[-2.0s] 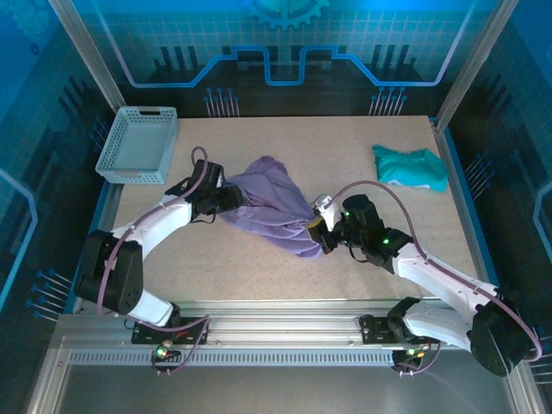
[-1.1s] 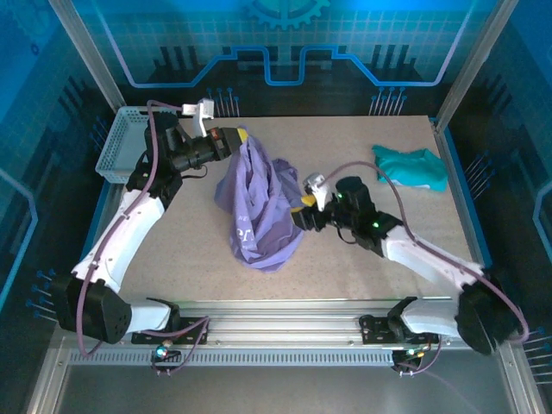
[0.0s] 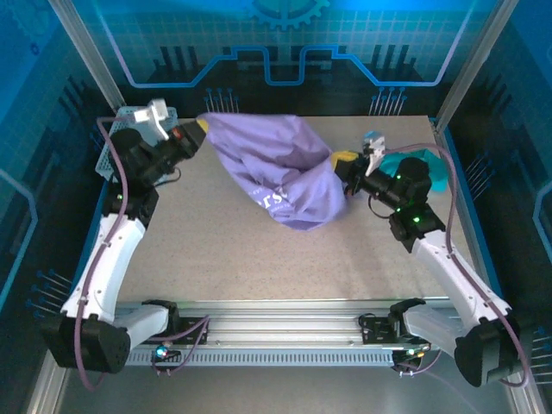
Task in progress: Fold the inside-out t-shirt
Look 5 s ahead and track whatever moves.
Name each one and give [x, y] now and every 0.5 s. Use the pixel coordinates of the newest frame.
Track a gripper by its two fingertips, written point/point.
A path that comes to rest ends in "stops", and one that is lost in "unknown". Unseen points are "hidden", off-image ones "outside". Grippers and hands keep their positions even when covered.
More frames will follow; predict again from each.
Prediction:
purple t-shirt: [281, 169] [287, 213] [289, 213] [289, 213] [288, 215] [274, 218] [267, 218] [270, 219] [273, 219] stops
robot's left gripper: [205, 122]/[205, 122] [220, 195]/[242, 194] [259, 208]/[278, 218] [280, 193]/[280, 193] [275, 196]/[276, 196] [239, 174]/[241, 173] [232, 196]/[255, 199] [260, 202]/[266, 202] [268, 179]/[268, 179] [272, 185]/[272, 185] [244, 175]/[246, 175]
robot's right gripper: [333, 155]/[333, 155] [317, 187]/[317, 187] [318, 181]/[318, 181] [340, 183]/[351, 181] [285, 227]/[305, 212] [284, 202]/[284, 201] [286, 198]/[286, 198] [291, 196]/[291, 195] [307, 203]/[320, 195] [289, 207]/[302, 189] [281, 197]/[281, 197]

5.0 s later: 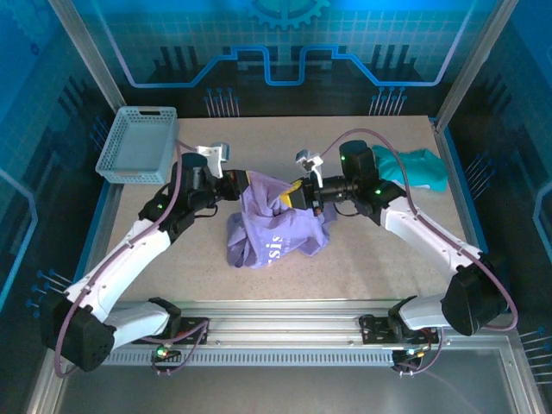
purple t-shirt: [277, 221] [278, 221] [280, 218] [282, 207] [281, 210] [282, 215] [283, 220] [283, 221] [283, 221] [279, 223] [278, 224]
robot's left gripper: [244, 175]/[247, 175] [246, 197]/[259, 199] [271, 204]/[271, 204] [263, 178]/[263, 178] [260, 185]/[260, 185] [245, 182]/[245, 182] [234, 188]/[247, 188] [261, 201]/[269, 207] [272, 197]/[272, 197] [272, 187]/[272, 187] [273, 187]/[274, 187]
robot's right gripper: [281, 197]/[282, 197] [280, 193]/[280, 193] [284, 190]/[284, 190] [302, 178]/[310, 176] [280, 194]/[294, 179] [281, 186]/[281, 186] [278, 192]/[278, 192] [279, 188]/[279, 188] [282, 190]/[282, 190] [299, 188]/[311, 180] [275, 212]/[280, 206]

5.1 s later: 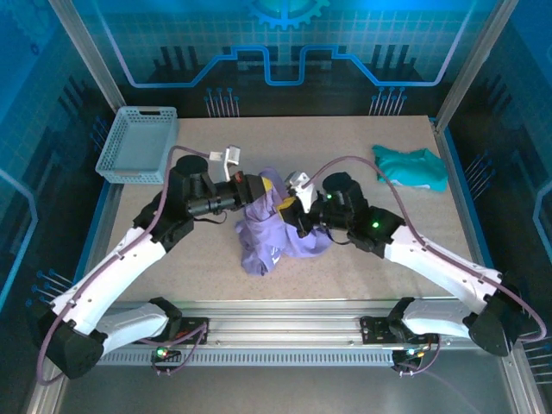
robot's left gripper: [270, 184]/[270, 184] [265, 177]/[265, 177] [265, 176]/[265, 176] [260, 175]/[260, 175] [252, 175]/[255, 171] [254, 192]/[262, 191] [269, 193]/[272, 193] [274, 188]/[275, 188] [271, 181]/[272, 181] [266, 172]/[267, 172] [278, 171]/[278, 171]
robot's right gripper: [279, 207]/[279, 207] [296, 184]/[300, 182] [289, 206]/[296, 196] [283, 194]/[283, 193] [273, 197]/[273, 197] [275, 194]/[275, 194] [275, 194]/[275, 194] [291, 189]/[304, 181] [280, 211]/[282, 210] [297, 167]/[299, 166] [291, 204]/[303, 191]

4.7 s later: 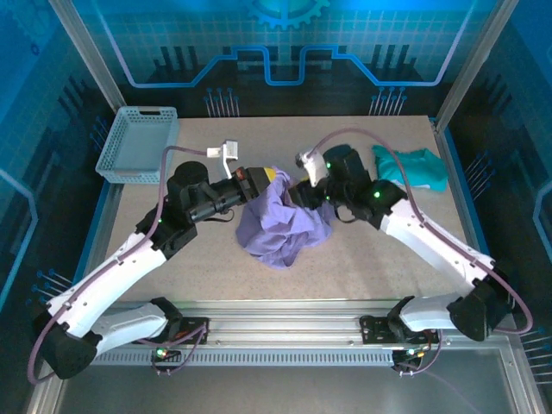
purple t-shirt: [281, 220] [281, 219] [280, 219] [280, 219] [280, 218] [285, 209] [282, 216] [282, 219] stops
robot's left gripper: [274, 173]/[274, 173] [278, 171]/[278, 171] [276, 171]/[276, 171] [275, 172]/[276, 172] [275, 172]/[276, 172] [238, 152]/[238, 152] [258, 162]/[260, 160] [250, 175]/[262, 174] [273, 188]/[282, 186] [286, 179]/[291, 177] [295, 175]/[295, 175]
robot's right gripper: [291, 190]/[299, 184] [289, 200]/[303, 187] [288, 213]/[296, 211] [280, 207]/[288, 207] [282, 198]/[288, 199] [306, 167]/[306, 167] [288, 186]/[288, 186] [290, 185]/[290, 185] [291, 184]/[291, 183] [293, 190]/[293, 190] [295, 189]/[295, 189]

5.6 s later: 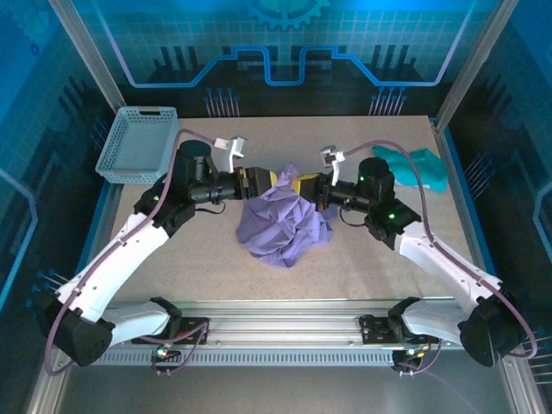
robot's left gripper: [267, 180]/[276, 179] [275, 186]/[283, 184] [281, 181]/[287, 179] [292, 175]/[292, 175] [286, 178]/[286, 178] [286, 178]/[286, 178] [247, 187]/[261, 187] [260, 201]/[271, 201] [259, 193]/[259, 193] [258, 188]/[258, 188] [280, 197]/[281, 198]
robot's right gripper: [294, 182]/[294, 182] [295, 181]/[295, 181] [296, 182]/[296, 182] [299, 187]/[303, 186] [295, 199]/[305, 190] [285, 194]/[285, 194] [303, 184]/[303, 184] [304, 184]/[304, 184] [320, 183]/[320, 183] [318, 189]/[318, 189] [341, 212]/[341, 212]

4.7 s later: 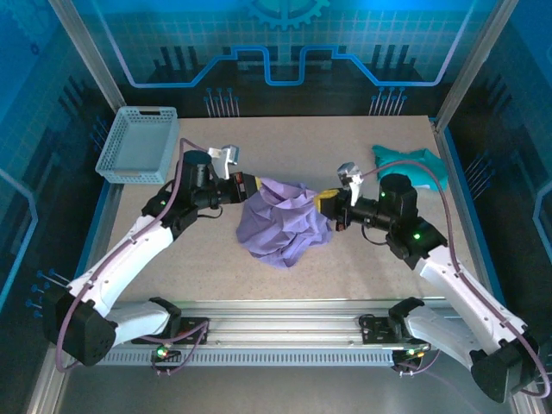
purple t-shirt: [283, 221] [289, 223] [292, 226] [291, 230] [291, 230] [291, 229] [286, 205] [275, 154] [278, 205] [279, 205] [283, 204]
robot's left gripper: [259, 182]/[259, 182] [276, 226]/[276, 226] [276, 243]/[276, 244] [270, 262]/[281, 267] [229, 227]/[247, 218] [240, 235]/[249, 229] [242, 183]/[243, 183] [255, 189]/[257, 190] [228, 217]/[246, 214] [227, 219]/[245, 212] [248, 207]/[268, 208]
robot's right gripper: [315, 198]/[315, 198] [348, 232]/[348, 232] [350, 245]/[350, 245] [349, 246]/[357, 246] [301, 215]/[321, 209] [259, 213]/[276, 201] [270, 152]/[271, 152] [313, 179]/[320, 175] [296, 218]/[311, 210] [270, 207]/[273, 206] [294, 188]/[294, 188]

